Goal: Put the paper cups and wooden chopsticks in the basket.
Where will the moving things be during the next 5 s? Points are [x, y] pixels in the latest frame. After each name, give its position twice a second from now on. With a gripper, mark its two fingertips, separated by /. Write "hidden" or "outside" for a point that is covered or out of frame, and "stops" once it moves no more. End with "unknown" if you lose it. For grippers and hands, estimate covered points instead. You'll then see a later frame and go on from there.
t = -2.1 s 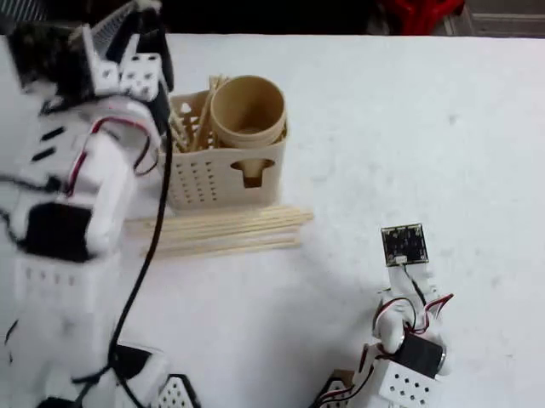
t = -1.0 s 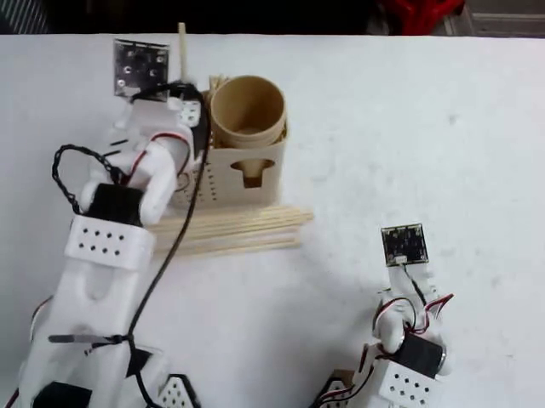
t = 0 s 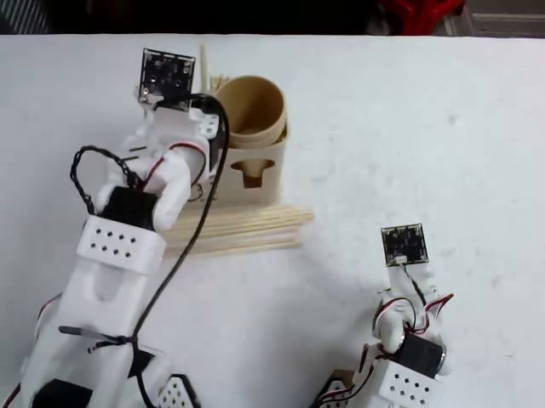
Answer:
wooden chopstick: [205, 116] [195, 110] [186, 117] [178, 128] [174, 134] stops
left gripper: [200, 99]/[209, 99] [184, 75]/[203, 76] [199, 123]/[217, 129] [223, 188]/[235, 202] [236, 232]/[245, 250] [234, 240]/[242, 258] [237, 242]/[243, 260] [242, 244]/[245, 261] [246, 243]/[248, 259] [249, 243]/[251, 257] [253, 242]/[254, 254]

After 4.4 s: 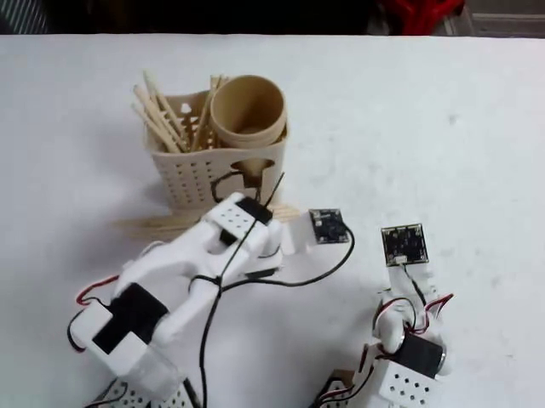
wooden chopstick: [216, 241] [216, 241] [216, 241] [216, 241] [216, 241] [216, 241] [215, 242] [215, 242] [215, 241] [212, 221] [204, 173]
left gripper: [249, 243]/[250, 258] [252, 242]/[253, 255] [255, 241]/[257, 252] [259, 241]/[260, 249] [262, 241]/[263, 257] [251, 232]/[255, 248] [253, 233]/[256, 243] [257, 234]/[258, 240] [257, 231]/[259, 237] [256, 205]/[258, 211] [253, 143]/[257, 151]

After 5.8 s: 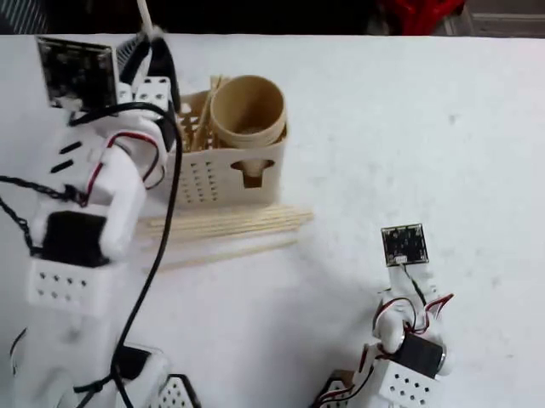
wooden chopstick: [158, 66] [166, 95] [170, 135] [171, 143] stops
wooden chopstick: [213, 258] [213, 258] [213, 258] [213, 258] [213, 258] [213, 258] [213, 258] [213, 260] [209, 259] [204, 238] [175, 171]
left gripper: [146, 32]/[157, 32] [153, 56]/[172, 56] [136, 120]/[157, 121] [191, 195]/[204, 207] [227, 234]/[236, 250] [237, 243]/[244, 258] [241, 247]/[247, 260] [243, 251]/[246, 259] [239, 250]/[242, 256] [237, 220]/[240, 227] [187, 143]/[195, 147]

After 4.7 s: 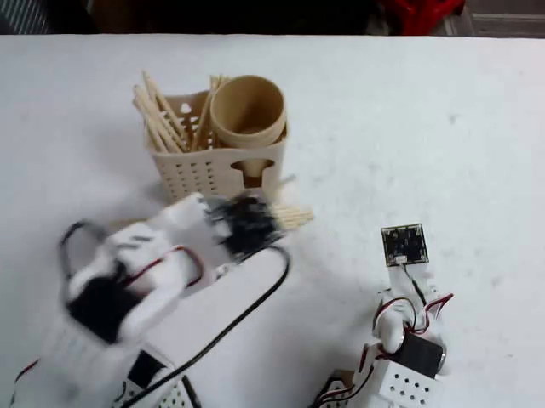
wooden chopstick: [203, 224] [162, 136] [155, 66] [169, 64] [176, 52] [181, 62] [183, 71] [190, 106] [197, 133] stops
left gripper: [238, 202]/[242, 209] [164, 102]/[174, 105] [144, 17]/[157, 19] [161, 14]/[173, 16] [167, 3]/[179, 5] [173, 11]/[184, 13] [176, 22]/[187, 22] [180, 37]/[198, 38] [180, 59]/[203, 63] [230, 186]/[242, 205] [235, 220]/[240, 239]

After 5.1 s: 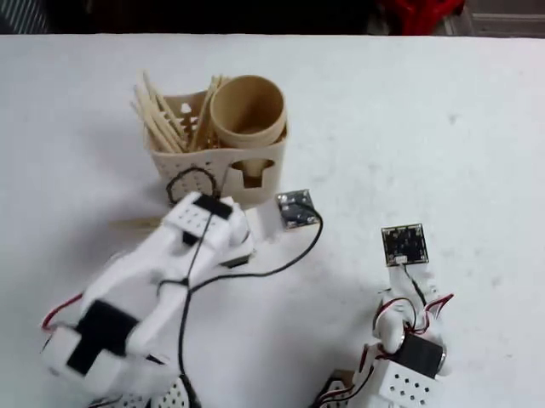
wooden chopstick: [214, 235] [214, 235] [214, 235] [214, 235] [212, 239] [211, 240] [213, 244] [217, 255] stops
left gripper: [236, 227]/[240, 246] [240, 229]/[244, 245] [241, 232]/[244, 247] [247, 223]/[251, 239] [246, 228]/[250, 243] [249, 226]/[253, 239] [252, 227]/[256, 240] [255, 238]/[258, 252] [255, 225]/[258, 241] [250, 243]/[252, 258] [252, 244]/[254, 260]

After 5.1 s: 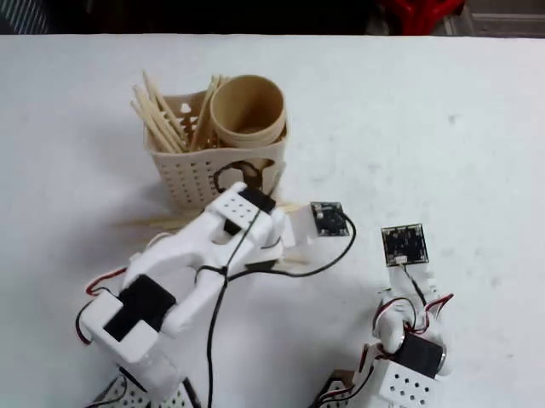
wooden chopstick: [219, 257] [217, 258] [211, 263] [211, 263] [210, 263] [209, 261] [209, 250] [203, 170] [158, 66] [167, 88] [192, 136]
left gripper: [253, 244]/[255, 259] [256, 252]/[257, 267] [260, 247]/[261, 264] [260, 241]/[262, 256] [257, 256]/[259, 266] [255, 263]/[256, 269] [260, 238]/[261, 244] [250, 136]/[255, 145] [148, 16]/[161, 19] [136, 15]/[158, 17] [157, 45]/[191, 49]

